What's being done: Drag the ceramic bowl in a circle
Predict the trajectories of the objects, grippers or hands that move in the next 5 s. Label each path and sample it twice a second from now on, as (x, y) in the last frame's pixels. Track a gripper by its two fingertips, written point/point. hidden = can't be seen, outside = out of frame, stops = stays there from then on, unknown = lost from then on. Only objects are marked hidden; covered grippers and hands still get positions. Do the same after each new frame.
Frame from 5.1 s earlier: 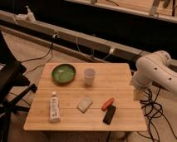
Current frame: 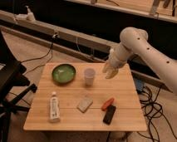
robot's right gripper: (108, 82)/(104, 72) (99, 80)/(95, 70) (100, 79)/(96, 70) (95, 77)/(91, 68) (93, 76)/(89, 66) (93, 77)/(89, 67) (92, 78)/(86, 65) (82, 81)/(75, 65) (69, 83)/(62, 69) (70, 81)/(66, 72) (64, 79)/(59, 70)

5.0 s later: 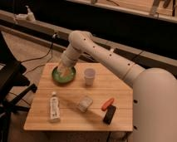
robot's right gripper: (64, 79)/(59, 70) (67, 82)/(61, 68) (69, 84)/(63, 69) (69, 87)/(64, 74) (67, 85)/(64, 77) (68, 84)/(65, 76) (69, 86)/(66, 78) (70, 88)/(66, 75) (70, 89)/(66, 76) (70, 91)/(66, 81) (68, 88)/(65, 81)

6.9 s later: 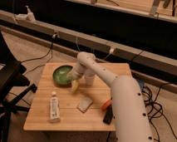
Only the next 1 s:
robot's right gripper: (73, 92)/(68, 79) (71, 92)/(67, 81) (71, 88)/(70, 85)

